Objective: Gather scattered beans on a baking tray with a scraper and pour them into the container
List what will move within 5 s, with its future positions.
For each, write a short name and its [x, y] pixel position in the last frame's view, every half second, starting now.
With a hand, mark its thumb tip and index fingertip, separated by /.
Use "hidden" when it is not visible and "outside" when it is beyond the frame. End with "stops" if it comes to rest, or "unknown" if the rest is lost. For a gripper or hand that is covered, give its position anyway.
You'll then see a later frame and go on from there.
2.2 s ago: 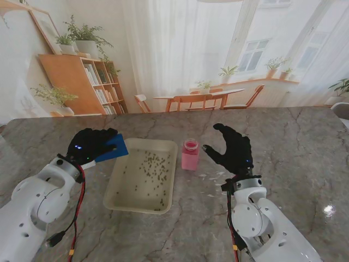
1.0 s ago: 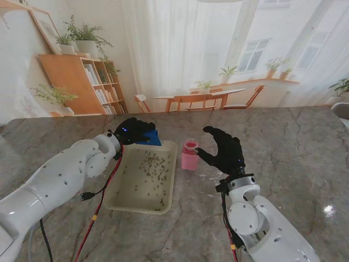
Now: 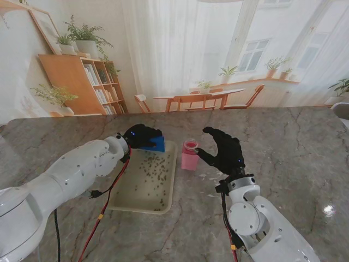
blue scraper: [151, 143] [151, 145] [153, 156] [153, 167] [151, 178] [150, 186] [149, 181] [145, 162] [141, 149] [140, 145] [141, 148]
green beans: [154, 171] [154, 172] [155, 175] [155, 179] [153, 189] [152, 198] [152, 201] stops
left hand: [156, 145]/[162, 133] [156, 149]/[162, 138] [159, 160]/[164, 148] [161, 171]/[165, 159] [160, 183]/[164, 169] [160, 191]/[164, 176] [158, 186]/[162, 171] [153, 166]/[156, 152] [148, 153]/[152, 141] [146, 149]/[151, 137] [147, 153]/[152, 141]

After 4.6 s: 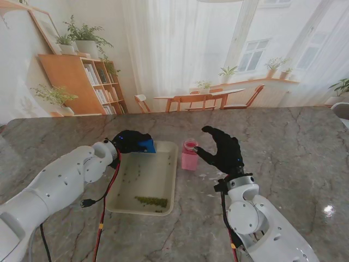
blue scraper: [141, 146] [142, 149] [140, 157] [138, 164] [136, 173] [136, 184] [136, 187] [138, 179] [140, 170] [145, 171] [150, 179]
left hand: [147, 150]/[152, 138] [148, 154]/[153, 142] [147, 162]/[152, 150] [144, 170]/[150, 158] [143, 179]/[149, 166] [143, 190]/[149, 177] [143, 193]/[149, 179] [146, 184]/[151, 171] [148, 176]/[153, 162] [153, 175]/[158, 162] [158, 184]/[163, 171]

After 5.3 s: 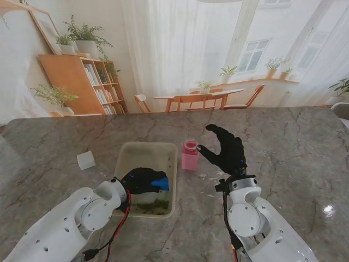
blue scraper: [153, 183] [153, 193] [153, 198] [151, 196] [139, 172] [109, 163] [72, 178] [59, 193] [58, 197] [65, 193] [69, 195]
left hand: [161, 189]/[166, 175] [161, 198]/[167, 185] [161, 204]/[167, 190] [160, 201]/[165, 186] [147, 176]/[151, 162] [119, 166]/[120, 150] [83, 176]/[77, 160] [68, 188]/[56, 174] [66, 190]/[50, 179] [72, 185]/[55, 173] [75, 182]/[57, 166]
right hand: [197, 146]/[206, 127] [197, 146]/[206, 127] [197, 146]/[206, 127] [197, 146]/[206, 127] [197, 146]/[206, 127] [197, 146]/[206, 127] [195, 147]/[203, 128] [192, 149]/[200, 129] stops

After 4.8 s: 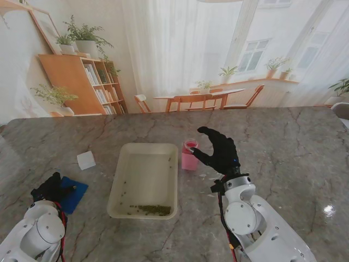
green beans: [154, 210] [154, 210] [154, 210] [154, 210] [154, 210] [154, 210] [153, 210] [144, 211] [146, 212] [151, 214] [160, 207]
left hand: [75, 187]/[58, 173] [75, 175]/[56, 157] [91, 171]/[74, 154] [108, 168]/[94, 152] [125, 164]/[113, 150] [128, 166]/[117, 153] [129, 168]/[120, 153] [125, 162]/[118, 148] [127, 159]/[115, 146] [125, 164]/[113, 152] [125, 163]/[111, 153]
right hand: [190, 149]/[197, 129] [190, 149]/[197, 129] [191, 149]/[199, 129] [193, 148]/[201, 129] [195, 148]/[202, 129] [196, 147]/[204, 129] [197, 147]/[204, 129] [197, 147]/[206, 129] [198, 147]/[206, 129] [199, 147]/[208, 129] [200, 147]/[209, 129]

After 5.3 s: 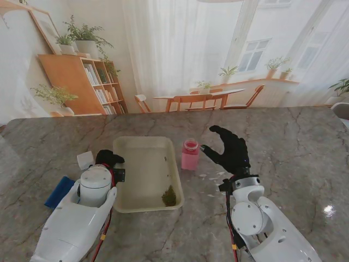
beige baking tray: [147, 174] [143, 156] [142, 137] [147, 119] [155, 107] [164, 98] [168, 93] [172, 93] [177, 92] [179, 91] [181, 90]
green beans: [170, 198] [166, 181] [164, 165] [168, 150] [173, 141] [179, 134] [182, 132] [183, 134] [186, 133] stops
left hand: [124, 160]/[110, 151] [119, 141]/[105, 131] [119, 121]/[104, 109] [126, 101]/[112, 87] [135, 88]/[123, 72] [144, 78]/[132, 62] [148, 74]/[135, 57] [154, 72]/[142, 54] [158, 70]/[146, 51] [160, 68]/[148, 49] [162, 67]/[150, 47]
right hand: [201, 147]/[209, 129] [201, 147]/[209, 129] [200, 143]/[208, 125] [191, 127]/[198, 107] [182, 120]/[186, 101] [178, 118]/[181, 99] [176, 118]/[179, 100] [176, 120]/[179, 102] [179, 122]/[182, 104] [179, 126]/[182, 107] [179, 129]/[181, 110]

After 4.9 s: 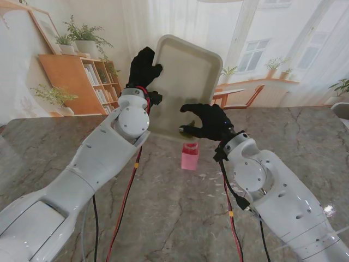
beige baking tray: [181, 90] [182, 90] [183, 90] [185, 89] [186, 89] [187, 89] [188, 89] [189, 89] [190, 89] stops
left hand: [161, 67]/[149, 47] [164, 66]/[152, 46] [165, 65]/[153, 45] [167, 65]/[155, 44] [168, 64]/[157, 43] [170, 64]/[159, 42] [171, 64]/[160, 42] [172, 64]/[161, 42] [173, 64]/[162, 42] stops

